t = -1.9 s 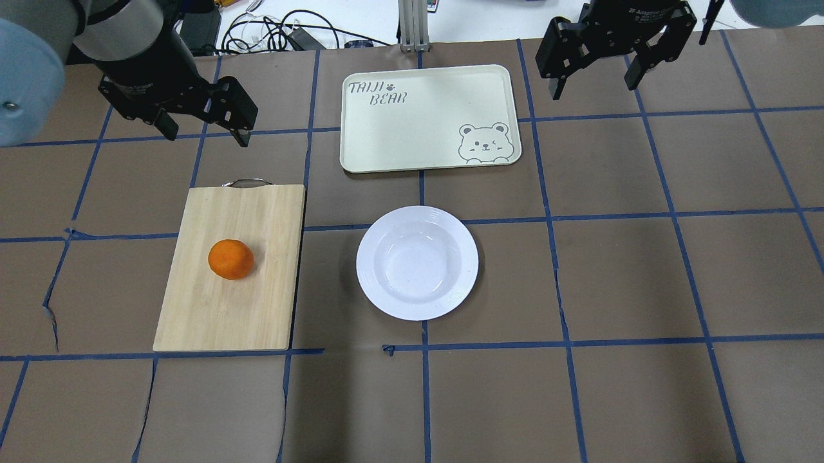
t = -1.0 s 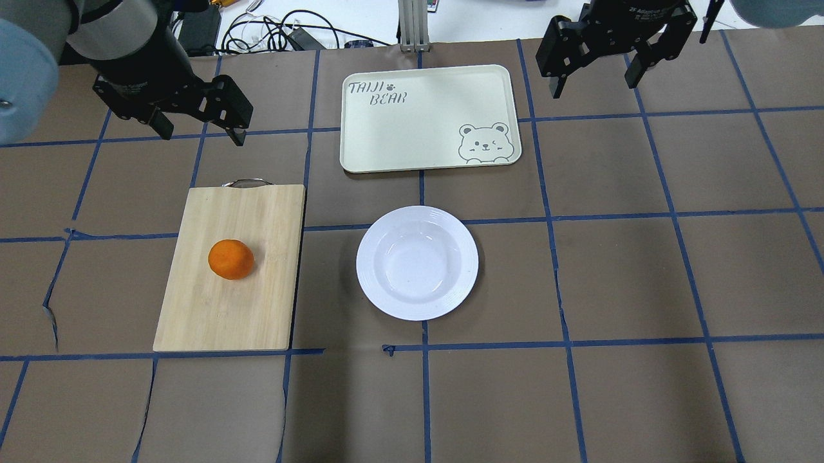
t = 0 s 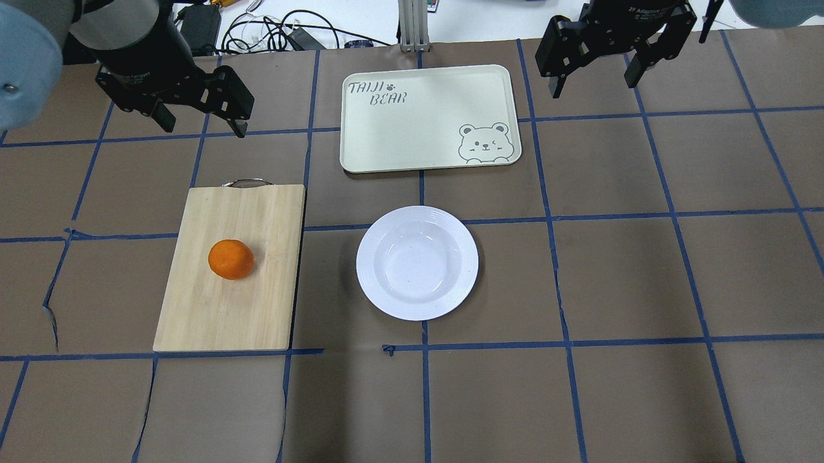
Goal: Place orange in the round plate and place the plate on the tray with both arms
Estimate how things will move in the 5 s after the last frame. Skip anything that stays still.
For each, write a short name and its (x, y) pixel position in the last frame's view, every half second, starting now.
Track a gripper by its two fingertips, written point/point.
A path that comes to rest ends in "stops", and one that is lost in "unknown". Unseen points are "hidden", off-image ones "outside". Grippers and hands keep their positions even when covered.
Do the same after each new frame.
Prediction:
orange: (230, 260) (230, 260) (230, 260) (230, 260) (230, 260) (239, 252) (271, 243) (320, 252) (370, 261) (404, 266) (406, 268)
robot's left gripper: (175, 127)/(241, 131) (189, 151)/(251, 154) (215, 209)/(271, 204) (212, 238)/(263, 237) (207, 255)/(252, 260) (217, 256)/(254, 258) (258, 245)/(296, 237) (337, 257)/(372, 239) (392, 277)/(419, 252) (392, 279)/(428, 248) (359, 216)/(401, 187)

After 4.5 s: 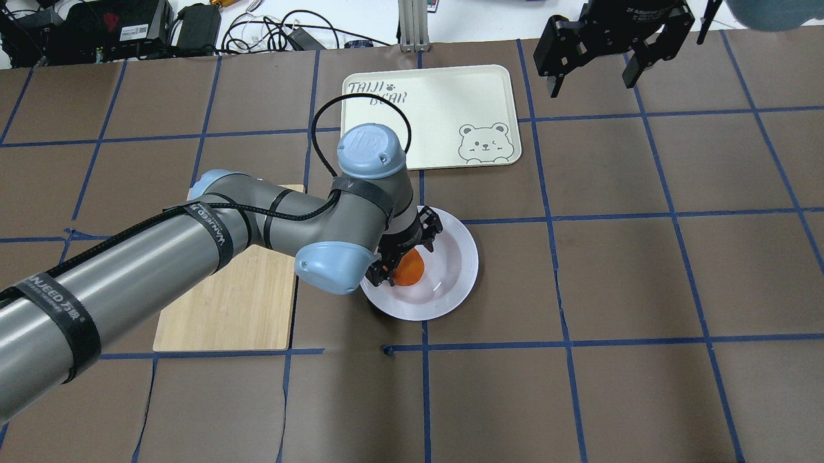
orange: (404, 266) (406, 268) (408, 266) (408, 266) (408, 266) (408, 266) (408, 266) (400, 266) (398, 254) (398, 231) (402, 188)
white round plate: (417, 262) (417, 262) (417, 262) (417, 262) (417, 262) (417, 262) (417, 262) (414, 261) (412, 249) (413, 227) (418, 184)
robot's left gripper: (392, 279)/(428, 248) (359, 216)/(401, 187) (259, 152)/(318, 136) (211, 122)/(280, 127) (218, 136)/(286, 142) (214, 137)/(282, 145) (216, 145)/(283, 152) (214, 161)/(281, 169) (207, 146)/(275, 154) (203, 130)/(272, 138) (204, 137)/(272, 145)
robot's right gripper: (554, 91)/(623, 83) (555, 89)/(623, 83) (521, 124)/(577, 129) (481, 214)/(526, 224) (450, 246)/(490, 259) (439, 256)/(478, 269) (439, 262)/(472, 273) (445, 265)/(458, 269) (446, 261)/(450, 262) (446, 229)/(450, 231) (456, 191)/(458, 193)

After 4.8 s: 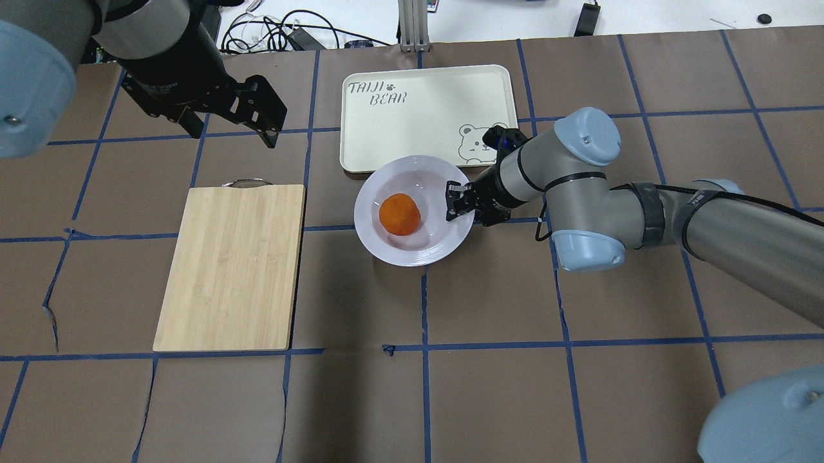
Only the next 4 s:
orange: (399, 215) (406, 155) (411, 115) stops
white round plate: (415, 211) (422, 151) (426, 112) stops
robot's right gripper: (449, 215)/(452, 217) (460, 157)/(462, 158) (456, 118)/(459, 119) (456, 117)/(465, 124) (482, 94)/(516, 109) (522, 99)/(571, 107) (562, 119)/(625, 116) (576, 131)/(645, 126) (577, 124)/(646, 119)

